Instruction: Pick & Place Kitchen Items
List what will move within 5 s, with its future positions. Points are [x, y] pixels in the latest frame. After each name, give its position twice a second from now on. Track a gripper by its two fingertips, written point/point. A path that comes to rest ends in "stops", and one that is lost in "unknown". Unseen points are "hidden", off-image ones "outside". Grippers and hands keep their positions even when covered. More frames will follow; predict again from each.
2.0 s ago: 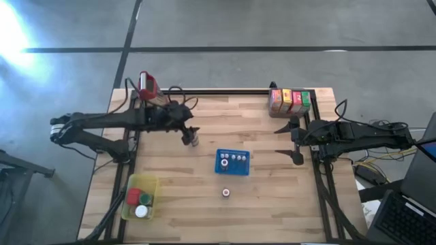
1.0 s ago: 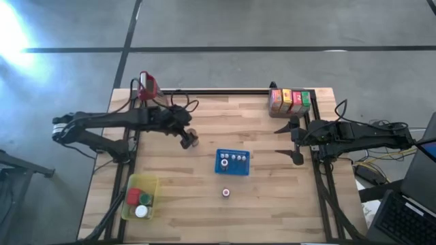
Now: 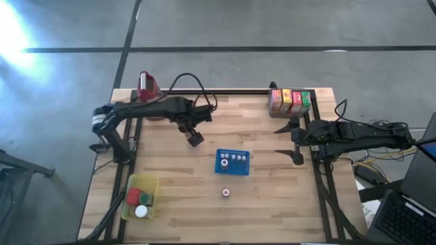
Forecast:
robot's left gripper: [184, 124]/[193, 137] [186, 126]/[195, 138] [187, 129]/[196, 141] [187, 130]/[196, 142] [189, 131]/[195, 140] [189, 131]/[195, 141] [192, 132]/[197, 141] [182, 139]/[188, 149] [165, 155]/[172, 166] [149, 166]/[157, 177] [140, 171]/[148, 181]

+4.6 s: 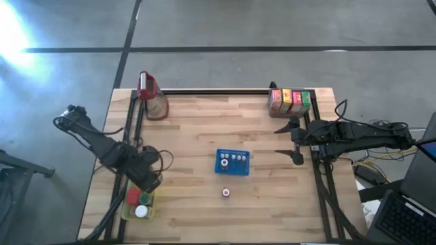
robot's left gripper: [147, 168]/[155, 178] [138, 171]/[147, 181] [137, 175]/[146, 184] [139, 175]/[147, 184] [141, 177]/[149, 185] [141, 178]/[149, 187] [138, 177]/[149, 189] [139, 178]/[149, 190] [156, 157]/[165, 170] [173, 137]/[180, 154] [193, 138]/[191, 157]

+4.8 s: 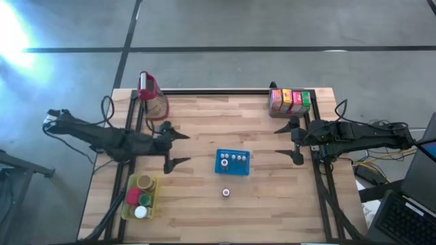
robot's right gripper: [275, 151]/[274, 134] [275, 151]/[274, 134] [275, 151]/[274, 134] [270, 143]/[270, 126] [257, 138]/[258, 119] [241, 160]/[240, 140] [238, 186]/[236, 167] [239, 184]/[238, 172] [237, 187]/[236, 177] [232, 196]/[231, 185] [228, 198]/[228, 185]

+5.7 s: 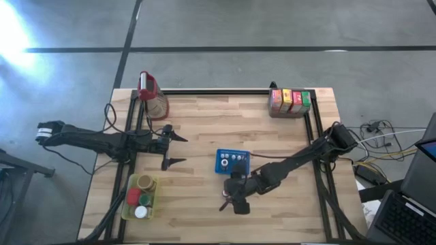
large cylindrical battery: [226, 193] [226, 193] [226, 193] [226, 193] [227, 193] [232, 189] [237, 180] [239, 168] [239, 163] stops
robot's right gripper: [227, 198]/[226, 185] [225, 197]/[225, 186] [224, 195]/[224, 187] [224, 194]/[223, 189] [225, 193]/[225, 188] [231, 190]/[230, 185] [238, 181]/[238, 175] [238, 166]/[238, 161] stops

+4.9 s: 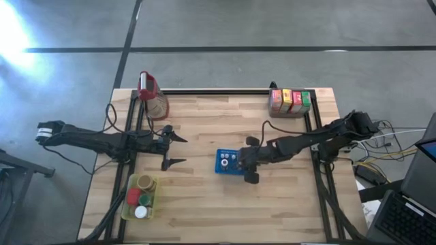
robot's right gripper: [238, 166]/[239, 160] [238, 166]/[239, 160] [238, 168]/[239, 158] [242, 167]/[244, 153] [260, 159]/[260, 141] [270, 145]/[272, 130] [274, 143]/[277, 131] [276, 142]/[278, 132] [275, 147]/[276, 137] [275, 148]/[275, 137] [275, 153]/[274, 139]

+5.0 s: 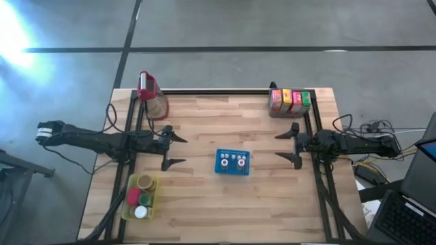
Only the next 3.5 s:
robot's left gripper: [187, 142]/[186, 159] [185, 139]/[184, 156] [177, 136]/[176, 154] [174, 138]/[173, 156] stops

